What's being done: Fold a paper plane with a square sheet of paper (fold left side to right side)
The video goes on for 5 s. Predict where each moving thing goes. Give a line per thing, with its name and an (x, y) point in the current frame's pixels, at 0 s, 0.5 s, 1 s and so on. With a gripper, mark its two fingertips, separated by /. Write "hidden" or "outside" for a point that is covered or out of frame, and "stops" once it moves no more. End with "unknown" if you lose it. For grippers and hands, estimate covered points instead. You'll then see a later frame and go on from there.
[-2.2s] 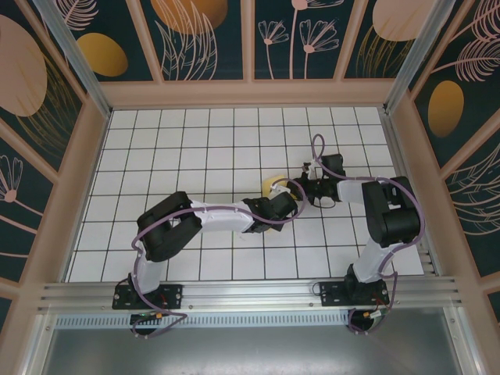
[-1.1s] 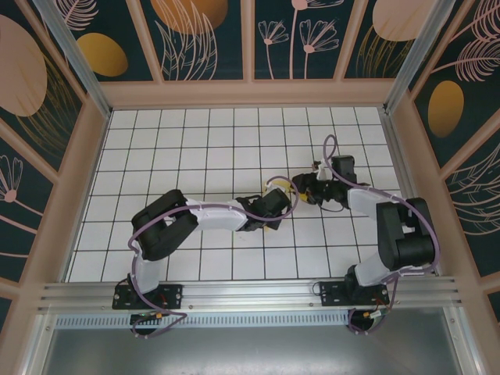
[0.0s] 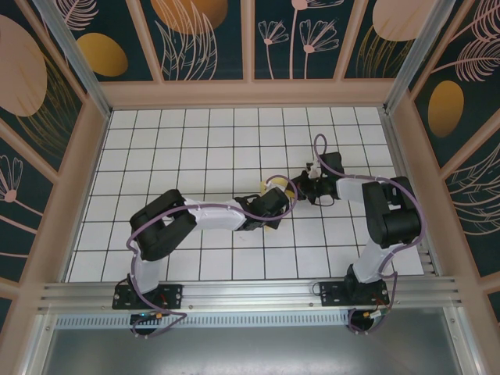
robot's left gripper: (268, 210)/(276, 213) (269, 213)/(281, 219) (265, 216)/(275, 220) (265, 219)/(271, 221) (262, 220)/(270, 223) (262, 222)/(268, 225) (262, 219)/(270, 222) (265, 217)/(274, 221) (264, 221)/(269, 223) (262, 225)/(267, 226) (262, 215)/(275, 221)

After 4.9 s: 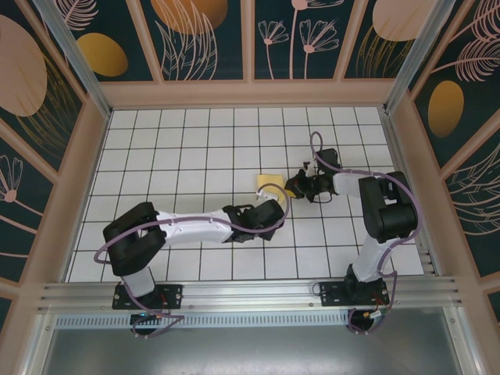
robot's left gripper: (260, 220)/(271, 224) (266, 210)/(280, 216) (264, 208)/(277, 214) (263, 208)/(273, 212) (265, 210)/(268, 211) (260, 208)/(262, 209) (267, 210)/(269, 211) (271, 213)/(273, 214) (275, 212)/(276, 212) stops
robot's right gripper: (283, 190)/(284, 191) (283, 190)/(284, 191) (283, 190)/(283, 191) (283, 190)/(283, 191) (283, 189)/(284, 189) (300, 172)/(303, 175) (292, 183)/(295, 186) (291, 186)/(293, 188) (290, 186)/(292, 188) (283, 190)/(285, 192) (281, 190)/(282, 192)

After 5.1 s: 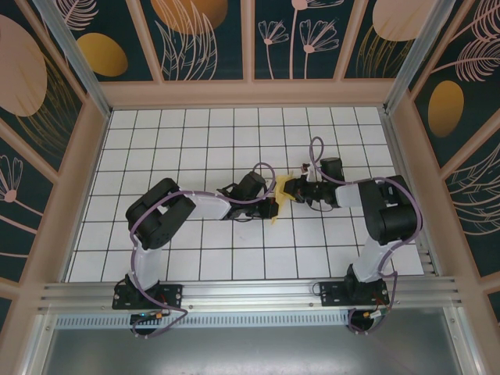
robot's left gripper: (277, 211)/(277, 211) (277, 211)/(278, 211) (277, 211)/(278, 211) (277, 210)/(280, 211) (270, 206)/(277, 206) (269, 196)/(276, 196) (273, 198)/(277, 198) stops
robot's right gripper: (280, 190)/(282, 192) (280, 192)/(282, 194) (279, 186)/(281, 188) (279, 187)/(281, 189) (279, 188)/(281, 190) (279, 188)/(281, 190) (279, 188)/(281, 190) (279, 188)/(282, 190) (286, 182)/(288, 184) (286, 184)/(288, 186) (281, 187)/(283, 189)

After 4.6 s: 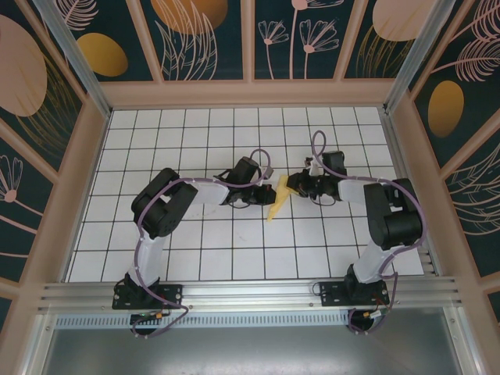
robot's left gripper: (275, 199)/(276, 199) (276, 199)/(277, 199) (276, 199)/(278, 199) (272, 191)/(275, 191) (281, 205)/(284, 205) (281, 208)/(283, 208) (278, 215)/(281, 215) (281, 204)/(284, 204) (279, 205)/(283, 206) (280, 208)/(284, 209) (280, 213)/(284, 214)

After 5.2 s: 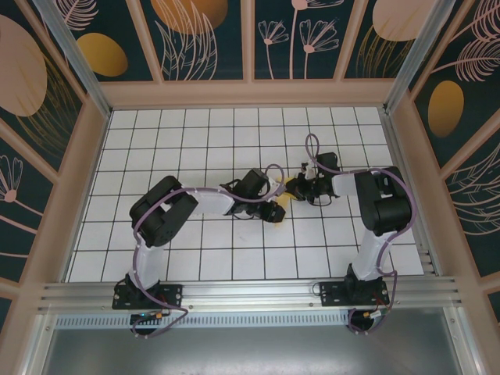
robot's left gripper: (280, 217)/(284, 219) (278, 224)/(282, 227) (277, 227)/(281, 229) (281, 217)/(285, 219) (285, 210)/(290, 212) (283, 218)/(288, 220) (283, 221)/(287, 224) (281, 230)/(286, 233) (281, 219)/(285, 221) (286, 212)/(290, 214) (284, 214)/(288, 216)

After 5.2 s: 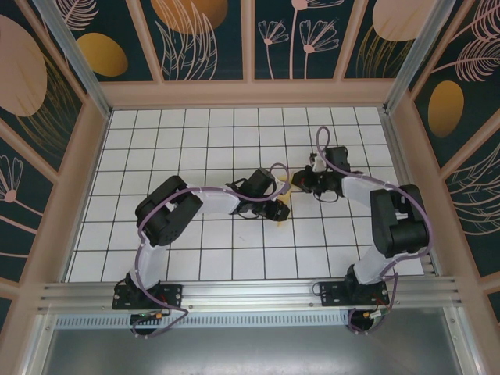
robot's left gripper: (284, 214)/(287, 216) (284, 214)/(287, 216) (283, 214)/(287, 216) (282, 213)/(286, 214) (282, 213)/(285, 215) (281, 214)/(284, 215) (277, 222)/(281, 223) (273, 223)/(276, 225) (247, 181)/(258, 183) (239, 176)/(251, 177) (230, 173)/(242, 174)
robot's right gripper: (290, 182)/(291, 183) (283, 198)/(284, 198) (289, 188)/(290, 188) (289, 179)/(289, 179) (296, 167)/(296, 167) (281, 182)/(282, 183) (281, 184)/(281, 184) (284, 174)/(288, 176) (284, 174)/(295, 178) (283, 187)/(283, 187) (290, 200)/(291, 201)

